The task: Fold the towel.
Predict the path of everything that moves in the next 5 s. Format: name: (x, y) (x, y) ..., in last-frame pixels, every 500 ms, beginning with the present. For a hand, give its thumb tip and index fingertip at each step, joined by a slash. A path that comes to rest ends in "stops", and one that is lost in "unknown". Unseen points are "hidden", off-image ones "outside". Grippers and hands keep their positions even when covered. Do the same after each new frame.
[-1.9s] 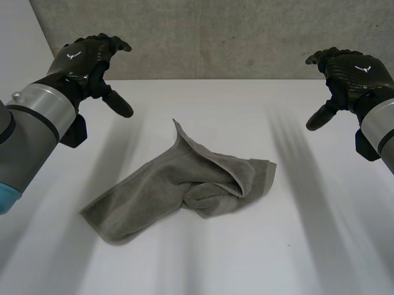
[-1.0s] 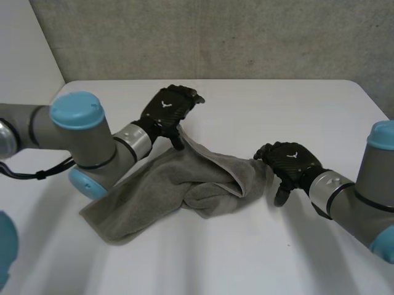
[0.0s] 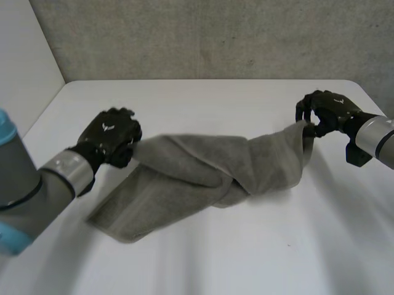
gray towel: (198, 176) (193, 184) (192, 186) (191, 186) (190, 186) (196, 184) (201, 177) (198, 152) (198, 143) stops
left robot hand: (132, 149)/(137, 140) (131, 169)/(139, 156) (125, 176)/(133, 161) (123, 176)/(131, 163) (122, 176)/(129, 163) (116, 163)/(122, 152) (108, 147)/(112, 138) (91, 130)/(96, 122) (77, 128)/(83, 120) (78, 116)/(84, 108) (82, 101)/(88, 93)
right robot hand: (308, 130)/(299, 121) (296, 187)/(279, 138) (286, 201)/(269, 156) (296, 174)/(287, 152) (291, 178)/(285, 166) (301, 165)/(292, 155) (313, 147)/(301, 138) (314, 133)/(305, 125) (319, 117)/(311, 109) (322, 94)/(314, 87) (322, 85)/(314, 77)

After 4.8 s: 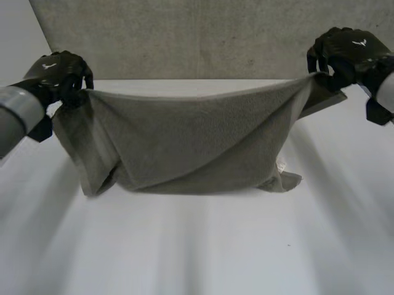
gray towel: (195, 139) (198, 148) (202, 158) (206, 167) (206, 114) (203, 102) (204, 154) (204, 166) (203, 167) (202, 165) (202, 163)
left robot hand: (84, 96)/(90, 88) (79, 108)/(85, 100) (75, 119)/(80, 111) (70, 130)/(76, 122) (89, 80)/(94, 71) (79, 88)/(85, 79) (75, 140)/(82, 132) (92, 140)/(99, 132) (100, 137)/(108, 120) (94, 139)/(105, 105) (89, 140)/(102, 90)
right robot hand: (319, 79)/(312, 72) (325, 93)/(318, 86) (331, 107)/(324, 99) (337, 121)/(329, 113) (328, 68)/(321, 59) (333, 78)/(326, 69) (340, 128)/(332, 120) (325, 139)/(316, 130) (317, 140)/(305, 121) (321, 138)/(305, 103) (326, 136)/(305, 85)

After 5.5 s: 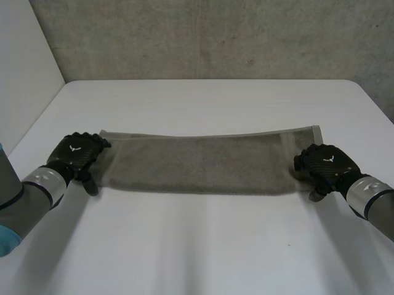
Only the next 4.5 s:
gray towel: (202, 163) (206, 163) (204, 163) (231, 166) (232, 167) (215, 170) (210, 172) stops
left robot hand: (94, 193)/(110, 146) (83, 192)/(97, 148) (83, 193)/(98, 148) (77, 190)/(90, 145) (76, 190)/(88, 143) (81, 189)/(94, 141) (123, 188)/(139, 140) (175, 188)/(192, 140) (156, 177)/(161, 132) (155, 171)/(165, 125)
right robot hand: (313, 198)/(297, 166) (334, 192)/(316, 160) (324, 181)/(314, 163) (362, 166)/(357, 152) (290, 128)/(282, 111) (188, 165)/(164, 140) (213, 197)/(185, 160) (270, 216)/(243, 165) (273, 217)/(249, 170) (276, 213)/(257, 173)

